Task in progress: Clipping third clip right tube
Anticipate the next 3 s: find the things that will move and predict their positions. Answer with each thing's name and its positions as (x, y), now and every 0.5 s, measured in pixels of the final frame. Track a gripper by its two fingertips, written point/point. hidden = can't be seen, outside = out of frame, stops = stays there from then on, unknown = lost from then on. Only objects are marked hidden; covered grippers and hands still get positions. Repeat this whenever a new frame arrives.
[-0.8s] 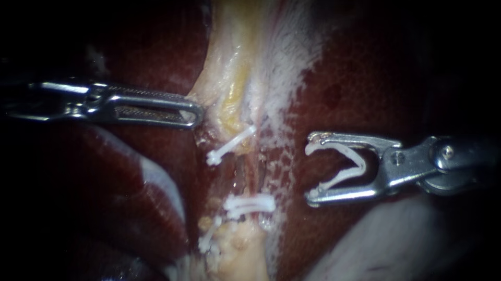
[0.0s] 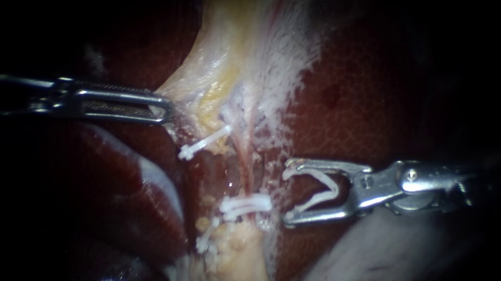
open white surgical clip: (313, 190) (283, 186) (257, 183) (247, 183) (243, 184) (239, 186) (239, 184)
thin pink tube: (245, 169) (235, 169) (225, 169) (219, 168) (224, 168) (231, 168) (232, 168)
left gripper: (169, 103)/(170, 116) (159, 103)/(159, 116) (152, 103)/(152, 116) (154, 106)/(154, 120) stops
right gripper: (286, 164)/(285, 222) (257, 161)/(254, 215) (233, 159)/(227, 208) (226, 163)/(218, 208) (221, 163)/(215, 209) (215, 162)/(211, 211) (216, 163)/(212, 205)

